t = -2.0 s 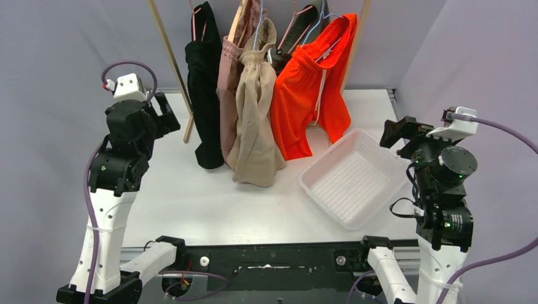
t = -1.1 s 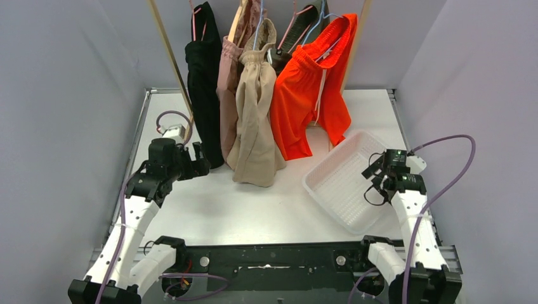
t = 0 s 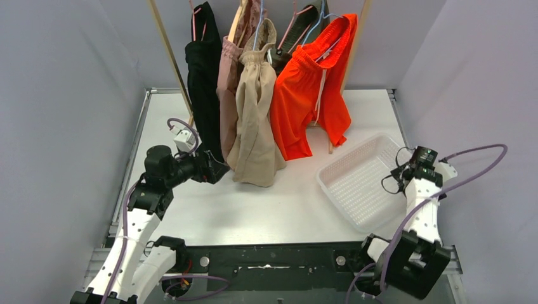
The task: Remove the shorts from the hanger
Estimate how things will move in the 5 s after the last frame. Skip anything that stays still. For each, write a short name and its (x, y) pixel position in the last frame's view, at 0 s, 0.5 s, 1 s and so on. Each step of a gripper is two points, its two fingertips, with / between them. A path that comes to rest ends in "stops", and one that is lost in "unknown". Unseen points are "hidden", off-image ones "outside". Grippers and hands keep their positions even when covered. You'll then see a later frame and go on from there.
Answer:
white plastic basket: (370, 182) (370, 166) (372, 167) (385, 166) (399, 170) (403, 170) (401, 168) (395, 160) stops
robot's left gripper: (211, 161)/(229, 167) (209, 161)/(227, 166) (193, 161)/(215, 162) (188, 161)/(211, 161) (188, 161)/(210, 161) (188, 161)/(210, 161) (183, 162)/(206, 159) (180, 162)/(203, 158) (177, 162)/(200, 157) stops
robot's right gripper: (399, 181)/(414, 204) (391, 131)/(417, 141) (311, 143)/(337, 147) (342, 171)/(368, 176) (360, 174)/(385, 186) (369, 129)/(392, 145) (344, 120)/(366, 128) (340, 101)/(366, 109) (292, 71)/(320, 77) (294, 35)/(317, 44) (297, 36)/(307, 41)

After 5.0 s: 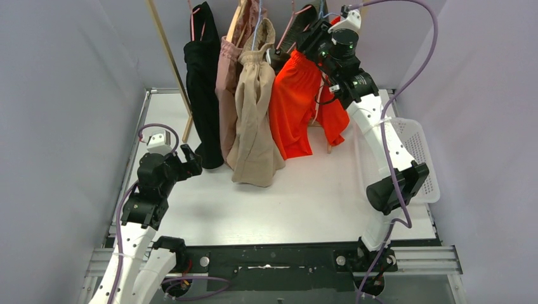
orange shorts: (310, 91) (311, 90) (313, 90) (314, 104) (306, 138) (301, 170) (297, 177) (292, 191) (291, 193) stops
blue wire hanger: (321, 35) (321, 34) (322, 32) (324, 48) (306, 100) (289, 148) (278, 165) (266, 176) stops
robot's left gripper: (176, 161)/(199, 157) (176, 161)/(200, 157) (177, 161)/(200, 157) (177, 161)/(200, 157) (178, 163)/(201, 158) (203, 164)/(221, 164) (247, 177)/(256, 189) (251, 161)/(262, 180) (262, 168)/(267, 178) (268, 169)/(269, 172) (269, 168)/(270, 170)
robot's right gripper: (297, 36)/(306, 41) (297, 37)/(299, 38) (294, 37)/(296, 38) (301, 60)/(303, 61) (287, 122)/(289, 122) (280, 171)/(281, 171) (272, 192)/(273, 191) (261, 205)/(261, 204) stops

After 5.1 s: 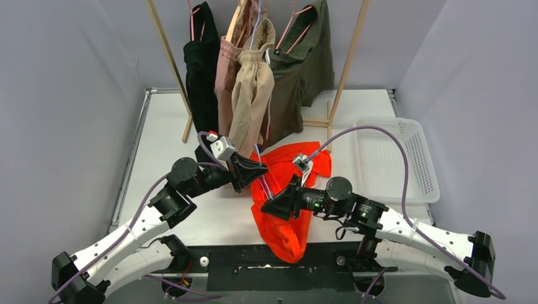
orange shorts: (288, 196) (278, 193) (268, 190) (263, 189) (262, 188) (261, 187) (257, 188) (256, 189) stops
blue wire hanger: (266, 176) (256, 174) (246, 171) (241, 169) (239, 167) (239, 165) (239, 164) (239, 165) (240, 168) (239, 172) (239, 176)
robot's left gripper: (267, 166)/(268, 168) (238, 142)/(240, 143) (234, 144)/(236, 144) (232, 143)/(233, 143) (228, 142)/(230, 142) (224, 140)/(226, 140) (221, 139)/(222, 139) (219, 141)/(221, 141) (226, 144)/(228, 144) (228, 147)/(230, 147) (229, 149)/(231, 150)
robot's right gripper: (261, 208)/(264, 204) (285, 172)/(302, 170) (264, 178)/(280, 171) (264, 176)/(267, 174) (269, 174)/(271, 173) (285, 169)/(287, 168) (295, 177)/(297, 177) (296, 178)/(298, 178) (300, 175)/(305, 175) (281, 172)/(299, 168) (244, 192)/(263, 181)

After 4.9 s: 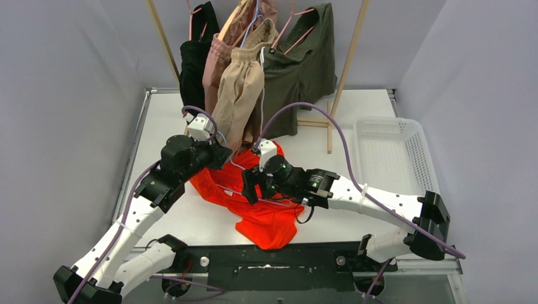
blue wire hanger: (239, 175) (238, 178) (238, 177) (262, 175) (284, 169) (322, 154) (334, 118) (328, 99) (337, 69) (336, 50) (339, 31)
robot's left gripper: (229, 149)/(231, 149) (229, 151)/(231, 151) (228, 152)/(230, 152) (229, 155)/(243, 163) (219, 154)/(236, 163) (201, 160)/(223, 169) (186, 157)/(212, 162) (185, 155)/(211, 155) stops
robot's right gripper: (243, 192)/(261, 181) (260, 196)/(280, 185) (262, 200)/(264, 199) (278, 206)/(279, 205) (298, 200)/(299, 200) (319, 188)/(321, 188) (321, 154)/(324, 154) (324, 135)/(326, 135) (330, 112)/(332, 112) (334, 86)/(336, 86) (335, 71)/(337, 71)

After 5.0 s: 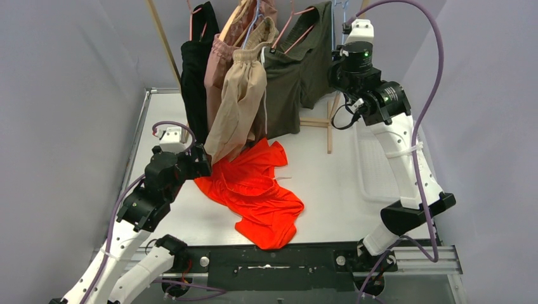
orange shorts: (253, 192) (253, 192) (253, 192) (253, 192) (253, 192) (253, 192) (253, 192) (253, 192) (253, 192) (253, 193) (261, 200)
blue wire hanger: (340, 30) (347, 32) (345, 34) (344, 39) stops
robot's left gripper: (183, 156)/(210, 155) (183, 156)/(210, 156) (183, 156)/(209, 156) (175, 158)/(203, 160) (166, 165)/(195, 165) (168, 167)/(195, 164) (170, 165)/(197, 162) (171, 166)/(197, 163) (169, 166)/(195, 162) (165, 167)/(191, 161) (164, 166)/(191, 161)
robot's right gripper: (335, 71)/(338, 71) (339, 74)/(341, 74) (328, 87)/(342, 88) (335, 105)/(359, 107) (276, 176)/(298, 169) (245, 183)/(266, 170) (238, 189)/(257, 173) (241, 189)/(261, 172) (236, 204)/(253, 184) (254, 186)/(275, 174) (262, 197)/(265, 195)

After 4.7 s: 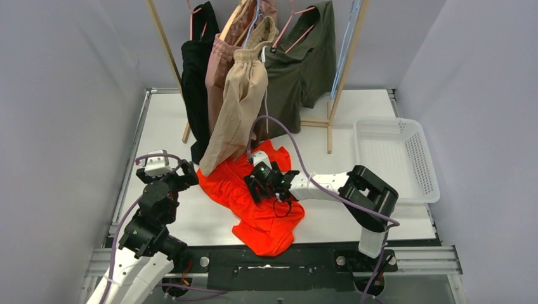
orange shorts: (255, 197) (266, 203) (302, 176) (299, 203) (295, 199) (291, 201) (287, 204) (286, 203) (288, 204) (298, 198) (316, 185)
robot's right gripper: (255, 194)/(272, 185) (269, 182)/(272, 180) (301, 161)/(306, 159) (293, 202)/(310, 201) (284, 193)/(309, 197) (278, 200)/(295, 201) (273, 196)/(299, 198) (279, 187)/(304, 191) (275, 195)/(286, 195) (287, 194)/(293, 194) (309, 176)/(315, 178)

